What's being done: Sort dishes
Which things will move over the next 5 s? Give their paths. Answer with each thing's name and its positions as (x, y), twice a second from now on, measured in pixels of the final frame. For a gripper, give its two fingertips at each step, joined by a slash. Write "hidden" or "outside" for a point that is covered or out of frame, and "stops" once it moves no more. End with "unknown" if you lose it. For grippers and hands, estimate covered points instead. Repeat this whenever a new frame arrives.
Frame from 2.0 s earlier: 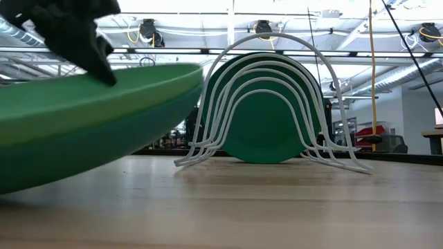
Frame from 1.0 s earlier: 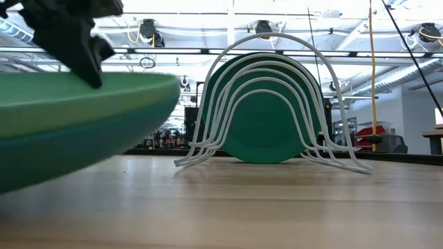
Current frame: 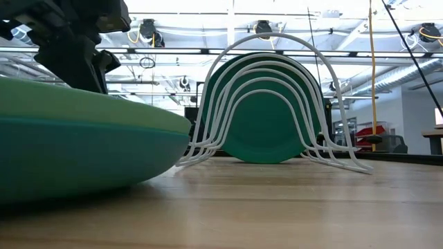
light green plate: (59, 126) (60, 126) (60, 127) (61, 127) (79, 122) (97, 117) (112, 101) (138, 57) (179, 12) (211, 2) (235, 9)
teal plate: (59, 154) (60, 154) (60, 154) (61, 154) (79, 144) (97, 135) (90, 138) (62, 153) (60, 153) (62, 154) (61, 158)
left gripper: (101, 113)/(109, 118) (100, 121)/(109, 126) (100, 128)/(108, 133) (99, 135)/(108, 140) (122, 104)/(129, 108) (145, 73)/(150, 75) (160, 45)/(163, 46) (169, 18)/(172, 19) (181, 0)/(184, 0) outside outside

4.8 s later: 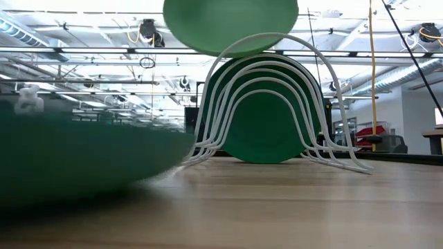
light green plate: (230, 4) (242, 17) (256, 55) (264, 77) (262, 92) (248, 91) (247, 81) (249, 84) (277, 100) stops
left gripper: outside outside (223, 24)/(226, 21) (227, 37)/(230, 34) (231, 48)/(234, 45) (233, 43)/(235, 41) (236, 33)/(239, 30) (239, 34)/(242, 31) (276, 24)/(279, 19) outside (69, 117)/(87, 112)

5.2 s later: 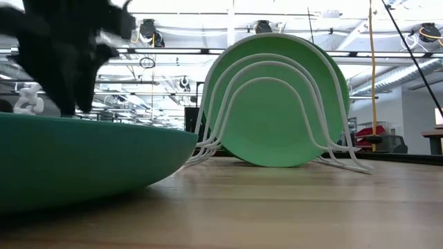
teal plate: (62, 159) (62, 159) (65, 159) (67, 158) (99, 90) (137, 3) (217, 0) (252, 15) (278, 69) (255, 70) (239, 70)
left gripper: (69, 117)/(87, 112) (84, 144)/(101, 144) (93, 147)/(103, 149) (101, 150)/(105, 153) outside outside outside outside (232, 21)/(235, 19) (232, 17)/(235, 14) (234, 12)/(237, 10)

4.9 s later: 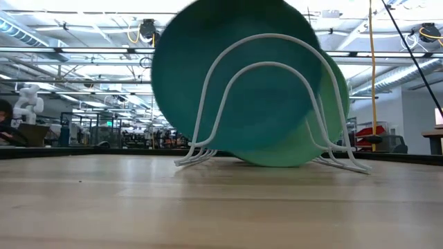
teal plate: (237, 71) (247, 66) (275, 87) (280, 91) stops
left gripper: (232, 13)/(235, 10) (242, 10)/(244, 7) (247, 13)/(250, 8) outside outside outside outside outside (103, 13)/(101, 9) (106, 31)/(104, 27) (109, 49)/(106, 45)
right gripper: outside outside outside outside outside outside outside outside (372, 8)/(374, 4) (376, 19)/(378, 14) (380, 30)/(382, 25)

